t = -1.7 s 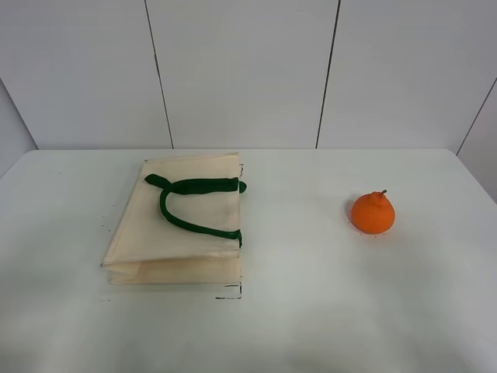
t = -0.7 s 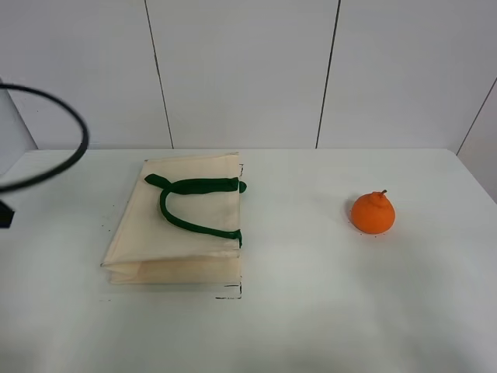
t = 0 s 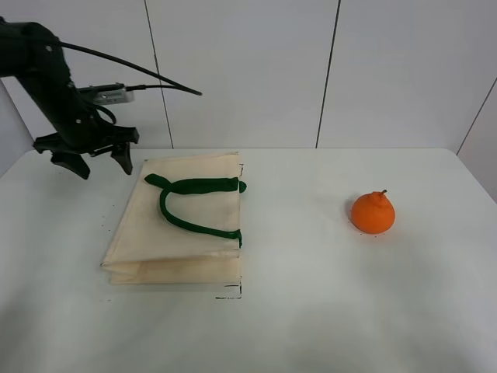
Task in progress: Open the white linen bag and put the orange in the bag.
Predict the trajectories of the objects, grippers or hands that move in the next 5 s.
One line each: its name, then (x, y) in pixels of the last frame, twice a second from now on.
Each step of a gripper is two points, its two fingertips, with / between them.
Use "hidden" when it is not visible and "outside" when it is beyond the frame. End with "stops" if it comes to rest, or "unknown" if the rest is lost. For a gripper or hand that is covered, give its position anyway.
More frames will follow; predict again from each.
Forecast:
white linen bag with green handles: (180, 221) (180, 221) (180, 221) (177, 220) (172, 203) (176, 195) (183, 192) (189, 189) stops
orange: (373, 213) (373, 213) (373, 213) (373, 213) (373, 213) (373, 213) (373, 213) (373, 213) (375, 213) (378, 195) (376, 159)
left gripper: (86, 179)/(129, 174) (130, 203)/(169, 199) (159, 217)/(175, 217) (153, 173)/(159, 174) (142, 86)/(149, 88) (139, 59)/(147, 60) (137, 53)/(146, 54) (135, 48)/(144, 48) stops
right gripper: outside outside outside outside outside outside outside (358, 200)/(402, 197) (352, 211)/(398, 205) (360, 197)/(396, 189) (371, 158)/(390, 148)

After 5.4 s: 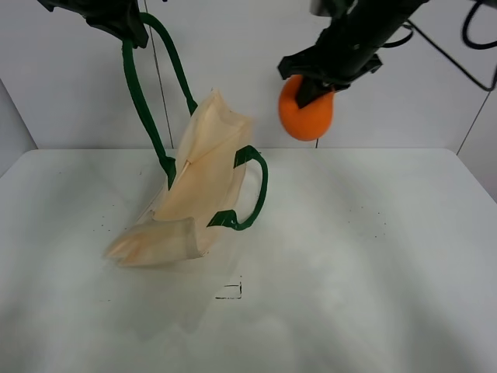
white linen bag with green handles: (189, 189) (189, 190) (188, 191) (188, 192) (188, 193) (188, 193) (188, 193) (188, 193) (188, 195) (189, 203) (191, 210)
orange: (306, 108) (269, 136) (231, 163) (197, 189) (173, 207) (173, 207) (173, 207) (173, 207) (173, 207) hidden hidden
left gripper: (135, 47)/(144, 48) (136, 48)/(145, 48) (137, 48)/(146, 48) (137, 48)/(147, 48) (137, 48)/(147, 48) (137, 48)/(147, 48) (137, 48)/(147, 48) (137, 48)/(147, 49) (140, 54)/(149, 55) (150, 79)/(159, 79) (160, 104)/(169, 104)
right gripper: (301, 107)/(323, 96) (263, 135)/(287, 127) (225, 162)/(251, 157) (208, 174)/(242, 169) (229, 164)/(273, 154) (309, 147)/(354, 141) (355, 137)/(400, 137) (409, 176)/(449, 175) (461, 221)/(495, 218) outside outside

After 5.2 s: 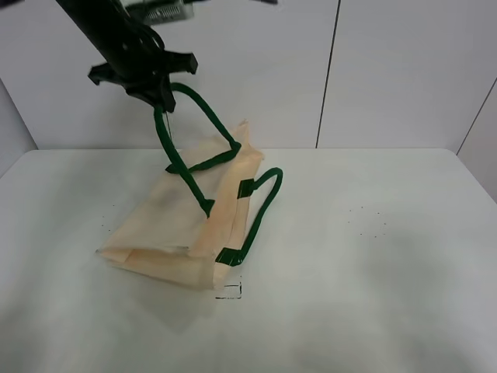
left gripper: (163, 112)/(172, 112) (169, 157)/(192, 159) (128, 152)/(169, 155) (77, 158)/(121, 157) (28, 200)/(81, 197) (2, 228)/(61, 225) outside outside outside outside outside

